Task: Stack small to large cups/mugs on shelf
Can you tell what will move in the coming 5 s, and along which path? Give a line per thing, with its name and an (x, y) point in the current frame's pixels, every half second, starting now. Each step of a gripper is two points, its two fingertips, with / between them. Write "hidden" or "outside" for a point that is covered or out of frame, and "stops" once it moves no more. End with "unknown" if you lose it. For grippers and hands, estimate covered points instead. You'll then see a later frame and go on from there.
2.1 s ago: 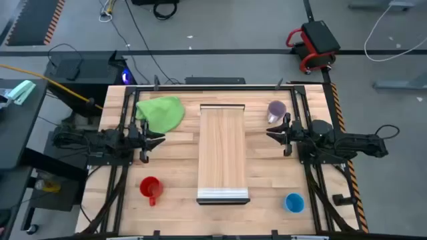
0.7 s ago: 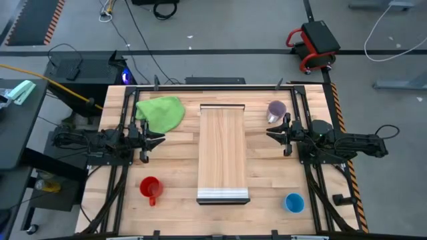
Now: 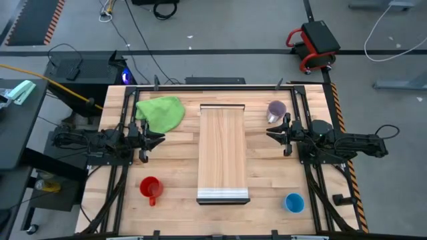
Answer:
robot's left gripper: (165, 135)/(165, 139) (160, 129)/(159, 130) (156, 119)/(155, 120) (151, 112)/(150, 113) (151, 112)/(150, 113) (151, 113)/(150, 113) (154, 116)/(153, 117) (155, 118)/(154, 119) (157, 119)/(156, 121) stops
robot's right gripper: (265, 133)/(266, 130) (266, 133)/(266, 129) (281, 117)/(279, 115) (331, 95)/(326, 93) (313, 74)/(315, 73) (314, 69)/(318, 68) (299, 90)/(303, 90) (292, 97)/(296, 96) (284, 105)/(289, 104) (282, 110)/(287, 109) (281, 110)/(285, 110)

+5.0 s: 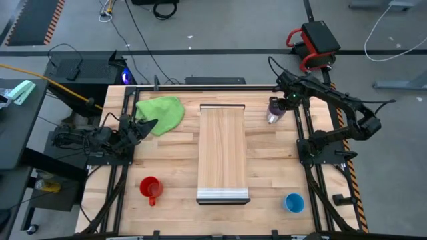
purple mug with white handle: (276, 111) (275, 111) (275, 110) (275, 106) (262, 107) (238, 118) (231, 121) stops
robot's right gripper: (281, 110)/(285, 110) (282, 109)/(283, 109) (280, 107)/(280, 107) (287, 100)/(287, 100) (271, 101)/(271, 101) (243, 110)/(243, 109) (237, 112)/(237, 111) (234, 113)/(235, 113) (233, 114)/(234, 112) (231, 112)/(234, 108) (244, 112)/(247, 108)

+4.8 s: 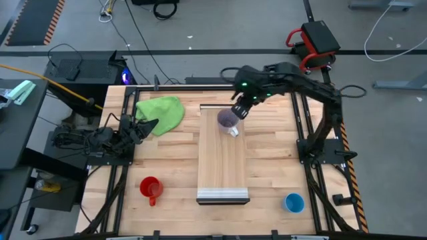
robot's right gripper: (239, 106)/(242, 102) (249, 141)/(250, 140) (232, 142)/(232, 142) (236, 135)/(236, 135) (239, 127)/(239, 127) (240, 120)/(240, 120) (236, 120)/(236, 120) (241, 118)/(241, 118) (263, 138)/(263, 137) (290, 170)/(290, 170) (307, 191)/(307, 191)

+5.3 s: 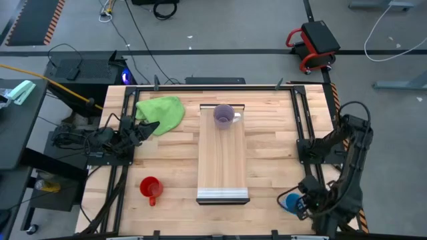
blue cup: (294, 203) (294, 203) hidden hidden hidden hidden hidden hidden hidden (246, 135) hidden
robot's right gripper: (308, 201)/(311, 199) (302, 204)/(307, 202) (300, 203)/(305, 201) (285, 201)/(290, 199) (284, 203)/(289, 202) (285, 203)/(289, 202) (285, 204)/(286, 204) (280, 198)/(281, 198) (265, 171)/(265, 171) (251, 146)/(251, 146) (235, 139)/(235, 139)

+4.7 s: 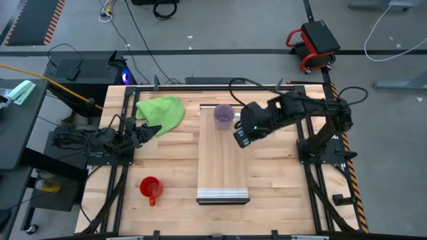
blue cup: (246, 135) hidden hidden hidden hidden hidden hidden hidden hidden hidden (226, 145)
robot's left gripper: (162, 126)/(161, 127) (161, 126)/(160, 127) (163, 128)/(162, 129) (179, 136)/(179, 137) (200, 144)/(200, 146) (215, 146)/(216, 148) (217, 145)/(218, 147) (217, 147)/(217, 150) (216, 143)/(217, 145) stops
robot's right gripper: (245, 136)/(245, 136) (232, 142)/(232, 142) (226, 151)/(226, 151) (226, 149)/(226, 149) (227, 151)/(227, 151) (227, 153)/(227, 153) (228, 153)/(228, 153) (231, 157)/(231, 157) (232, 158)/(232, 157) (232, 158)/(231, 156) (232, 157)/(231, 153)

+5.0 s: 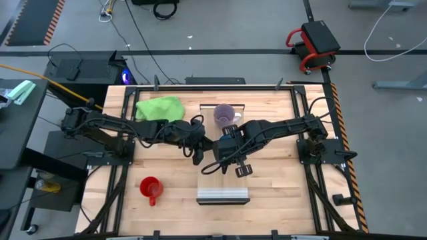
robot's left gripper: (215, 144)/(216, 147) (215, 144)/(216, 147) (215, 144)/(216, 147) (215, 144)/(215, 147) (214, 145)/(215, 148) (214, 145)/(215, 148) (213, 146)/(213, 149) (197, 144)/(198, 146) (163, 166)/(164, 168) (141, 171)/(143, 171) (138, 175)/(142, 176)
robot's right gripper: (232, 157)/(231, 153) (233, 152)/(232, 147) (246, 137)/(247, 133) (245, 152)/(246, 152) (238, 148)/(238, 148) (235, 147)/(235, 147) (237, 147)/(237, 147) (250, 149)/(251, 149) (271, 155)/(271, 154) (276, 160)/(277, 160) (280, 168)/(281, 166)

